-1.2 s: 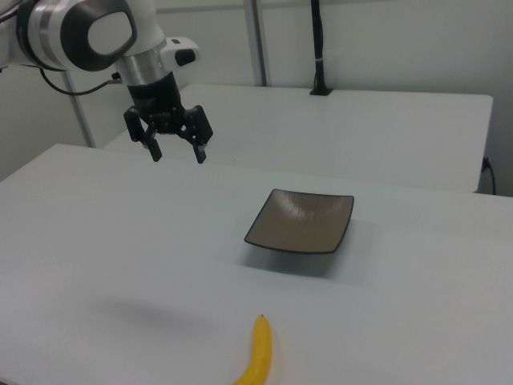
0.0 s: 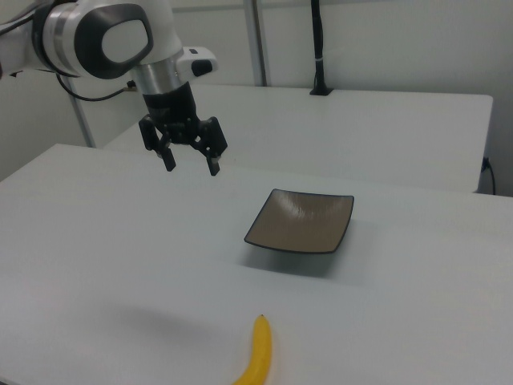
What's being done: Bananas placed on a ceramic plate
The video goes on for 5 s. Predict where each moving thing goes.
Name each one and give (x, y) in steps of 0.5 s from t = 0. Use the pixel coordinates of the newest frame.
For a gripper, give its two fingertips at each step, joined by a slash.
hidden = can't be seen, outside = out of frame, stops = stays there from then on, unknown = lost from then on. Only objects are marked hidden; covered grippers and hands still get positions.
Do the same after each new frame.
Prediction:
yellow banana: (259, 359) (259, 359) (259, 359) (259, 359) (259, 359) (259, 359) (259, 359) (259, 359) (257, 360) (254, 348) (253, 306)
gripper: (214, 173)/(174, 170) (237, 204)/(196, 196) (260, 246)/(213, 238) (274, 297)/(226, 288) (286, 332)/(239, 322) (288, 356)/(242, 345) (285, 366)/(239, 354) (282, 368)/(238, 357) (276, 371)/(244, 362) (268, 370)/(252, 366) (273, 337)/(256, 333)

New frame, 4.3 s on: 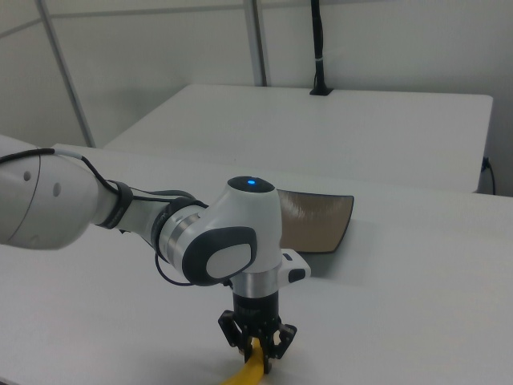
yellow banana: (254, 363) (253, 320) (252, 277) (264, 223) (280, 180) (294, 195) (306, 209) (307, 216) (308, 222) (309, 227) (309, 227)
gripper: (268, 371)/(252, 367) (271, 356)/(255, 352) (273, 283)/(255, 280) (271, 206)/(255, 204) (301, 175)/(286, 170) (324, 195)/(311, 189) (321, 208)/(309, 202) (317, 222)/(306, 215) (319, 223)/(304, 215) (330, 219)/(297, 201) (329, 205)/(292, 189)

